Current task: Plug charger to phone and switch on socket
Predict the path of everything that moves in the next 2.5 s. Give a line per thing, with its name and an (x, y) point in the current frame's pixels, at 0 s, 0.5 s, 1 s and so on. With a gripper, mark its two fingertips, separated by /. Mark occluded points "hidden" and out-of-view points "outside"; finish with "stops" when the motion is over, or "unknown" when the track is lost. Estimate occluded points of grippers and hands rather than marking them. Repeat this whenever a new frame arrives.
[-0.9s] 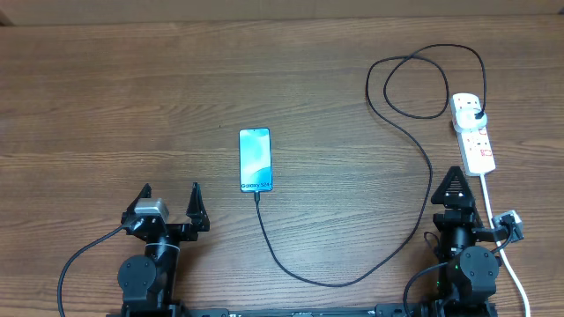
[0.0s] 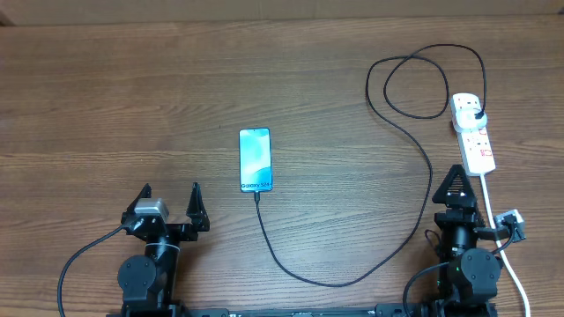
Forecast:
robot's right gripper: (456, 167)/(465, 188) (435, 167)/(465, 181) (419, 171)/(459, 179) stops

